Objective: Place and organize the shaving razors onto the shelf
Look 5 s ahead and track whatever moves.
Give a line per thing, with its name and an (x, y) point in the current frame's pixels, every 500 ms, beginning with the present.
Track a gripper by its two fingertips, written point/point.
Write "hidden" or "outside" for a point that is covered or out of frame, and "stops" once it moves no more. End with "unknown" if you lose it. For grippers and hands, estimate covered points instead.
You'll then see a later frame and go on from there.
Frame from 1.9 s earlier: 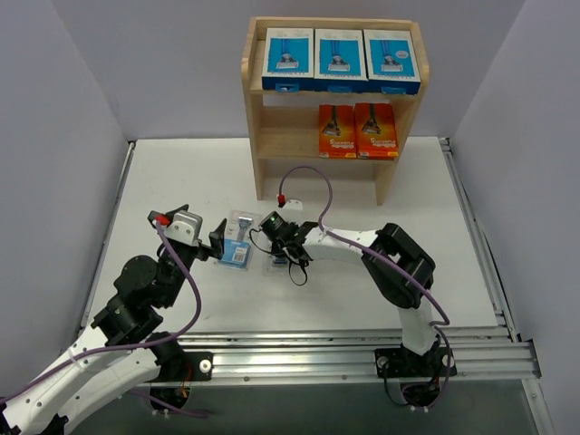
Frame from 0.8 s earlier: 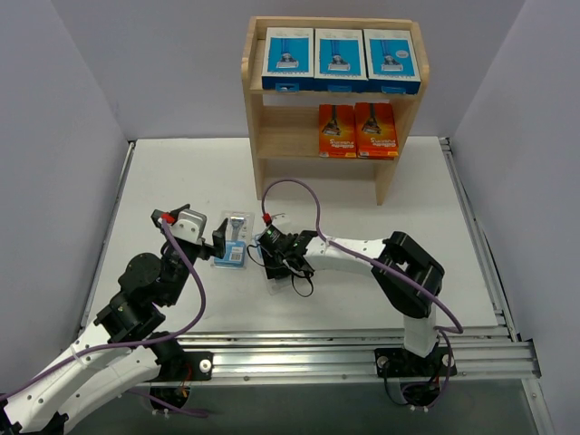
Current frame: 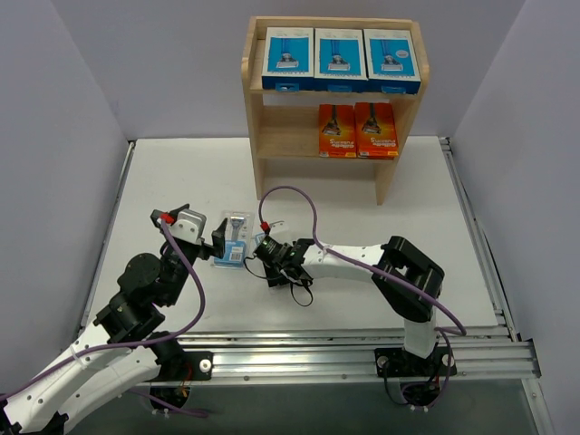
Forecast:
clear razor blister pack with blue label: (271, 259) (271, 258) (268, 217) (286, 169) (285, 155) (283, 142) (281, 128) stops
robot's right gripper: (276, 279)/(288, 275) (274, 276)/(287, 272) (267, 237)/(281, 235) (280, 196)/(295, 196) (276, 183)/(290, 183) (272, 160)/(286, 161) (270, 151)/(284, 151) (271, 145)/(284, 146) (268, 143)/(281, 143) stops

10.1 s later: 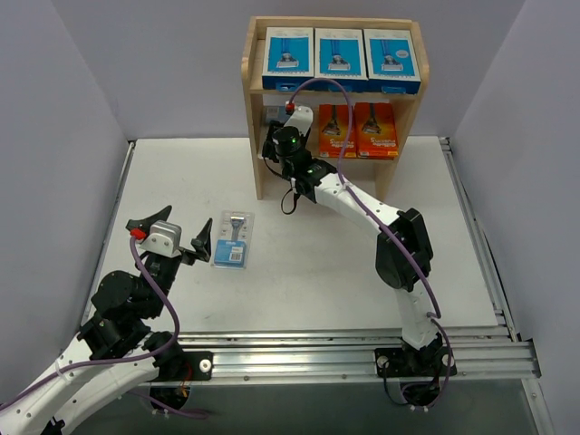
clear razor blister pack with blue label: (233, 240) (233, 240) (233, 240) (233, 240) (233, 240) (233, 240) (235, 244) (240, 254) (249, 268) (260, 284) (267, 290)
robot's left gripper: (173, 206)/(212, 218) (173, 206)/(212, 218) (173, 206)/(213, 218) (173, 206)/(213, 218) (170, 207)/(210, 219) (150, 210)/(192, 215) stops
robot's right gripper: (269, 139)/(282, 142) (268, 139)/(282, 142) (266, 138)/(286, 140) (273, 127)/(295, 131) (271, 169)/(293, 170) (220, 245)/(245, 242) (215, 230)/(239, 231) (228, 229)/(231, 229) (236, 254)/(238, 253) (253, 283)/(254, 272) (255, 253)/(272, 227)

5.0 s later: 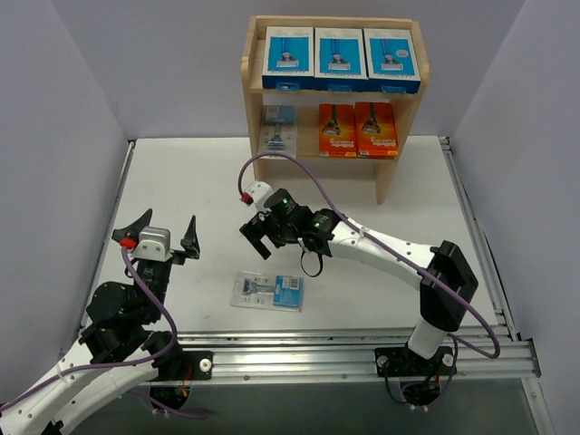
clear razor blister pack with blue label: (267, 291) (267, 291) (267, 291) (267, 291) (267, 291) (267, 291) (267, 291) (269, 285) (268, 278) stops
robot's left gripper: (153, 209)/(195, 216) (156, 209)/(198, 216) (159, 209)/(201, 216) (161, 209)/(202, 217) (163, 209)/(204, 217) (164, 209)/(205, 218) stops
robot's right gripper: (255, 245)/(278, 222) (272, 307)/(304, 294) (287, 309)/(319, 306) (291, 303)/(323, 302) (299, 292)/(330, 292) (289, 304)/(320, 301) (295, 310)/(326, 309) (302, 294)/(333, 296) (282, 266)/(312, 265) (264, 242)/(292, 239) (264, 237)/(290, 234)

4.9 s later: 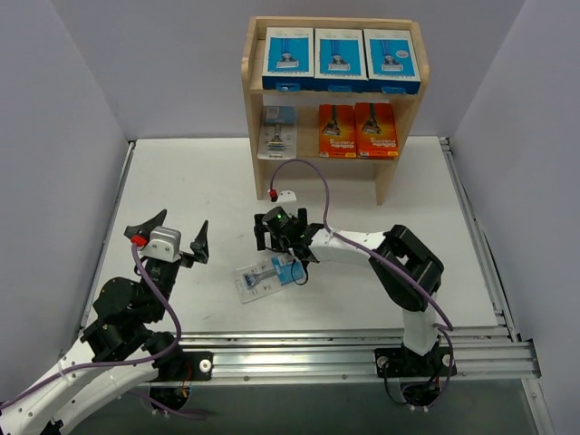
robot's right gripper: (262, 237)/(290, 234) (257, 255)/(278, 255) (257, 257)/(266, 261) (257, 271)/(267, 276) (256, 271)/(265, 277) (259, 268)/(263, 271) (265, 278)/(267, 278) (263, 289)/(287, 268) (275, 268)/(292, 260) (269, 300)/(285, 290) (272, 306)/(287, 295)

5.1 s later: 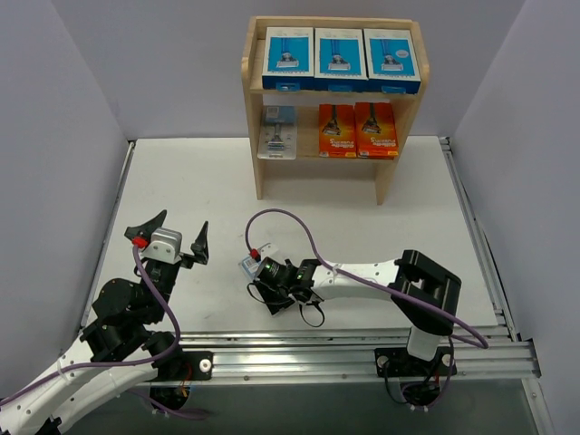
clear razor blister pack with blue label: (270, 281) (270, 280) (270, 280) (275, 258) (282, 209) (292, 167) (287, 153) (286, 138) (285, 127) (280, 129) (279, 128)
robot's right gripper: (273, 304)/(286, 295) (273, 301)/(285, 293) (273, 300)/(284, 293) (271, 275)/(283, 270) (276, 236)/(290, 232) (288, 190)/(302, 188) (279, 170)/(294, 169) (277, 156)/(292, 155) (275, 143)/(289, 142) (270, 143)/(284, 142) (268, 138)/(282, 138)

